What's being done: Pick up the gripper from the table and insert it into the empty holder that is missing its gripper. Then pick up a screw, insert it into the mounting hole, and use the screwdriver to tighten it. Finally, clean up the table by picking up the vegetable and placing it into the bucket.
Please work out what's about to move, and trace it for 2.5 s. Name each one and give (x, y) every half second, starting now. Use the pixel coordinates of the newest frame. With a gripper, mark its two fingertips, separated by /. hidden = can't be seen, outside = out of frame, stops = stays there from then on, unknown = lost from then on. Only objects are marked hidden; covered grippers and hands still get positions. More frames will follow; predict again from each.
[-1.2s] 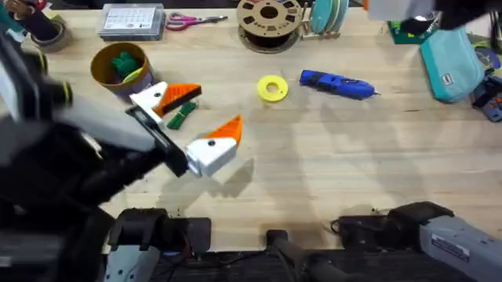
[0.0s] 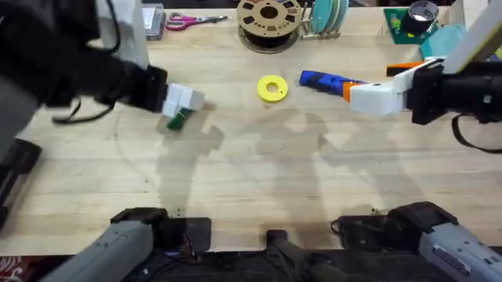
green toy vegetable bundle: (181, 115) (181, 115) (181, 115) (170, 105) (122, 57) (86, 31)
left gripper: (157, 93)/(191, 112) (161, 103)/(192, 120) (168, 107)/(189, 120) (166, 101)/(174, 108) (118, 53)/(128, 60) (81, 26)/(92, 31)

